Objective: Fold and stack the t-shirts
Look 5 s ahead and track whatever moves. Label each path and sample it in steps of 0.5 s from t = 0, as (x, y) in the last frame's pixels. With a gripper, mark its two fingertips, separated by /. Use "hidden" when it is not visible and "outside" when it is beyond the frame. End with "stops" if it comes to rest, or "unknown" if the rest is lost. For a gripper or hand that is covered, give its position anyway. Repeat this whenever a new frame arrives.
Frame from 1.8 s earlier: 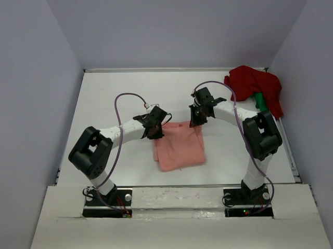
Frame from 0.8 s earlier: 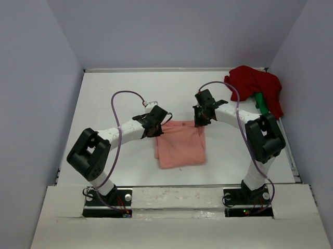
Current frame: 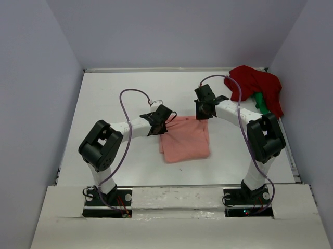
folded pink t-shirt: (185, 139) (185, 136) (185, 135) (186, 135) (186, 135) (186, 135) (186, 135) (186, 135) (188, 135) (193, 136) (194, 136)
robot's left gripper: (160, 130)/(160, 130) (161, 125)/(161, 125) (157, 125)/(163, 124) (150, 122)/(160, 121) (149, 124)/(153, 124) (156, 124)/(166, 122) (156, 127)/(166, 123) (155, 134)/(165, 130) (171, 135)/(177, 130) (174, 136)/(179, 131) (164, 131)/(171, 127)
robot's right gripper: (200, 118)/(200, 118) (201, 120)/(201, 120) (202, 120)/(202, 120) (204, 112)/(208, 112) (205, 121)/(205, 121) (205, 129)/(205, 129) (208, 127)/(208, 127) (209, 124)/(209, 124) (211, 122)/(211, 122) stops

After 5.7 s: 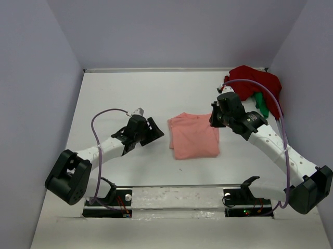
folded pink t-shirt: (194, 136) (194, 136) (194, 136) (190, 130) (186, 124) (182, 117) (174, 110) (164, 104) (152, 93) (135, 89) (121, 86)
robot's left gripper: (154, 139)/(163, 134) (163, 145)/(172, 141) (175, 141)/(183, 137) (180, 141)/(180, 141) (173, 132)/(173, 132) (162, 115)/(162, 115) (154, 109)/(154, 109) (146, 103)/(146, 103) (136, 91)/(136, 91) (119, 89)/(119, 89) (102, 88)/(102, 88)

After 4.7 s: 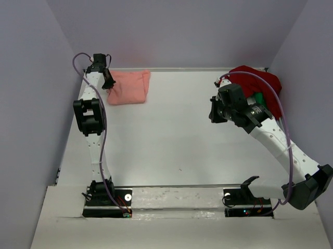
folded pink t-shirt: (128, 87) (117, 85) (109, 85) (106, 84) (105, 83) (102, 83) stops
robot's left gripper: (111, 88)/(111, 88) (99, 87)/(99, 87) (91, 88)/(91, 88) (90, 86)/(90, 86) (87, 85)/(87, 85) (77, 85)/(91, 80) (90, 71)/(105, 68) (86, 43)/(101, 39) (113, 81)/(122, 80) (111, 75)/(119, 74) (106, 73)/(115, 72)
robot's right gripper: (210, 116)/(210, 116) (212, 117)/(212, 117) (213, 118)/(213, 118) (213, 118)/(213, 118) (212, 119)/(212, 119) (212, 121)/(212, 121) (209, 125)/(209, 125) (198, 121)/(198, 121) (198, 116)/(198, 116) (201, 122)/(201, 122) (203, 124)/(203, 124)

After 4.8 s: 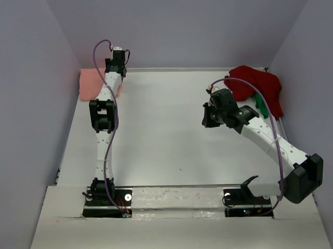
folded pink t-shirt: (101, 84) (101, 84) (101, 84) (101, 84) (101, 84) (101, 84) (102, 84) (103, 85) (104, 85) (109, 85) (112, 86)
robot's left gripper: (109, 75)/(117, 75) (109, 76)/(118, 76) (110, 77)/(119, 77) (111, 79)/(120, 80) (113, 80)/(118, 80) (115, 81)/(115, 81) (116, 84)/(116, 84) (118, 84)/(118, 84) (118, 80)/(118, 80) (125, 83)/(125, 83) (120, 82)/(132, 82)
robot's right gripper: (202, 123)/(202, 123) (204, 125)/(204, 125) (204, 126)/(204, 126) (206, 124)/(206, 124) (207, 124)/(207, 124) (207, 124)/(207, 124) (207, 124)/(207, 124) (205, 126)/(205, 126) (205, 129)/(205, 129) stops

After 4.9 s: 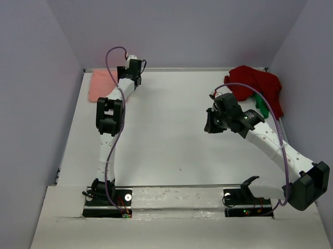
folded pink t-shirt: (112, 86) (112, 86) (112, 86) (112, 86) (108, 86) stops
robot's left gripper: (120, 82)/(133, 81) (119, 66)/(119, 66) (119, 75)/(119, 75) (121, 82)/(121, 82) (115, 85)/(115, 85) (109, 85)/(109, 85) (114, 84)/(114, 84) (130, 71)/(130, 71) (133, 79)/(133, 79) (135, 84)/(135, 84) (130, 83)/(130, 83)

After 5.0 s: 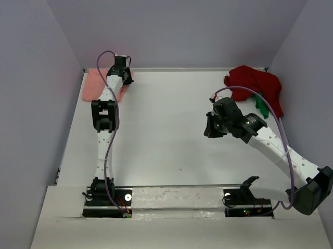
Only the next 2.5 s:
robot's left gripper: (130, 83)/(130, 83) (129, 83)/(129, 83) (123, 81)/(123, 81) (136, 79)/(138, 79) (160, 72)/(168, 72) (143, 98)/(160, 97)
robot's right gripper: (204, 133)/(204, 133) (204, 134)/(204, 134) (204, 135)/(204, 135) (201, 137)/(201, 137) (204, 138)/(204, 138) (195, 129)/(207, 127)

